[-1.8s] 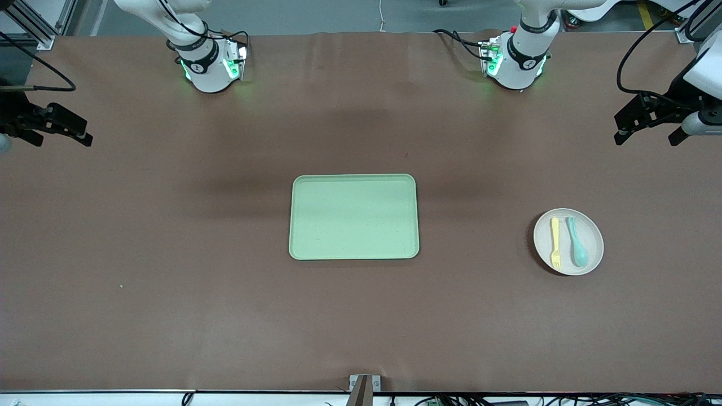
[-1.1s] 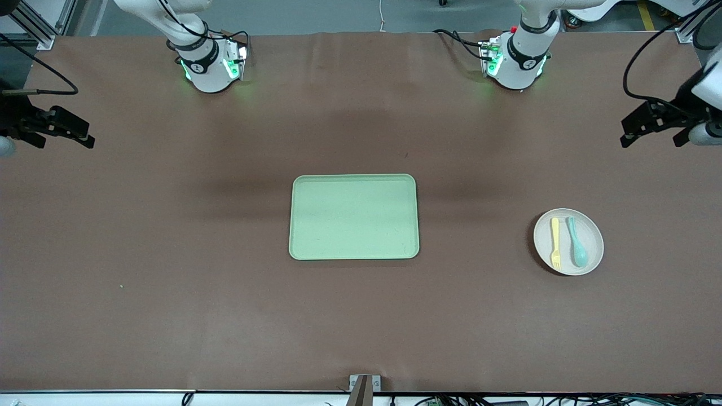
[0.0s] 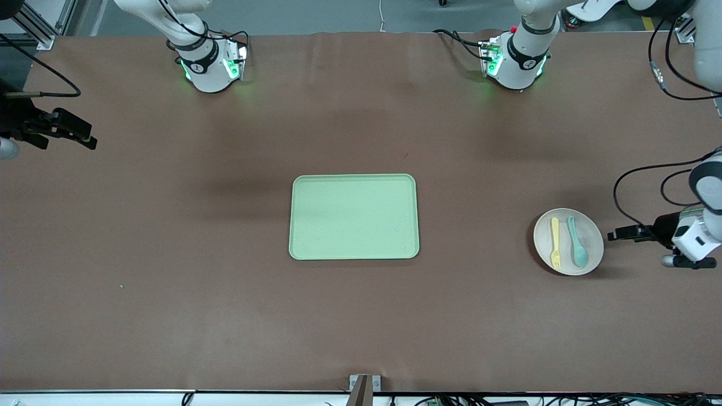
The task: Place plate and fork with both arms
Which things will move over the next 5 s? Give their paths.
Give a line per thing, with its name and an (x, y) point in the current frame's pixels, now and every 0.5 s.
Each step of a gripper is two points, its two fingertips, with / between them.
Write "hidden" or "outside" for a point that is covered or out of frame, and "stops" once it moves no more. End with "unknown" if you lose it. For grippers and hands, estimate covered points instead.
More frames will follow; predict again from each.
round beige plate: (569, 241) (569, 241) (568, 241) (567, 242) (561, 245) (530, 247) (463, 238) (403, 231) (380, 225) (376, 220) (376, 218)
yellow fork: (555, 242) (555, 242) (555, 242) (555, 243) (548, 246) (517, 248) (453, 239) (394, 233) (373, 227) (368, 222) (368, 220)
teal spoon: (576, 242) (576, 242) (576, 242) (576, 243) (570, 246) (541, 249) (475, 240) (415, 232) (392, 225) (387, 220) (386, 218)
robot's left gripper: (610, 238)/(634, 240) (591, 245)/(607, 247) (596, 245)/(603, 246) (598, 245)/(599, 245) (595, 250)/(596, 251) (570, 255)/(571, 255) (495, 244)/(497, 244) (432, 232)/(433, 232) (410, 226)/(412, 226) (406, 217)/(407, 217) (406, 224)/(422, 226)
robot's right gripper: (48, 145)/(93, 145) (48, 145)/(93, 145) (48, 145)/(93, 145) (49, 145)/(94, 145) (53, 147)/(98, 147) (99, 163)/(141, 162) (176, 184)/(216, 184) (238, 201)/(275, 203) (283, 209)/(317, 213) (316, 213)/(348, 216) (335, 215)/(364, 216)

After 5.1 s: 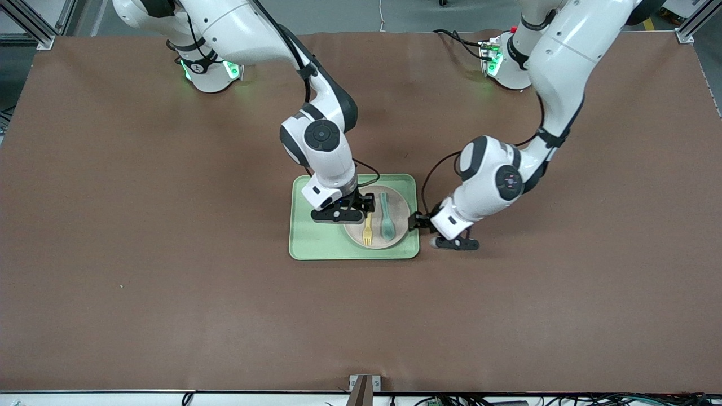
yellow fork: (368, 220) (368, 220) (368, 220) (367, 220) (364, 220) (354, 220) (331, 221) (311, 222) stops
robot's left gripper: (410, 228)/(429, 230) (468, 255)/(494, 254) (543, 239)/(576, 234) (617, 180)/(658, 174) (627, 163)/(674, 160) (624, 175)/(671, 172) (623, 169)/(671, 167) stops
robot's right gripper: (338, 215)/(365, 216) (349, 212)/(372, 212) (356, 208)/(376, 209) (363, 208)/(372, 208) (364, 207)/(371, 207) (355, 206)/(362, 207) (314, 208)/(322, 209) (310, 210)/(317, 211) (312, 209)/(322, 210) (291, 200)/(320, 206) (183, 179)/(219, 187)

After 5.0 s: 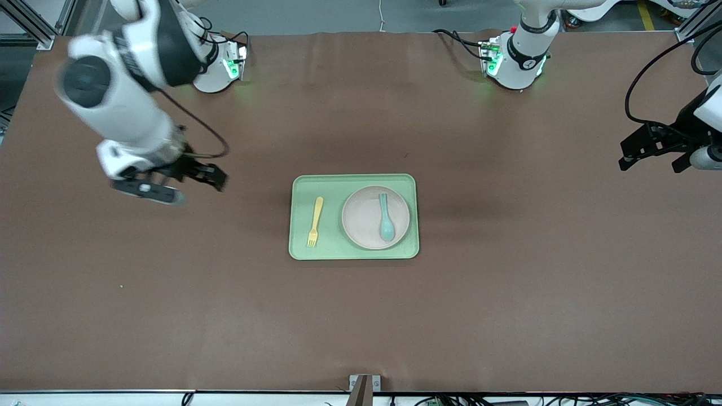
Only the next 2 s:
robot's right gripper: (194, 181)/(229, 190) (78, 153)/(119, 156) (26, 146)/(71, 147) (23, 167)/(71, 166) (23, 165)/(71, 164)

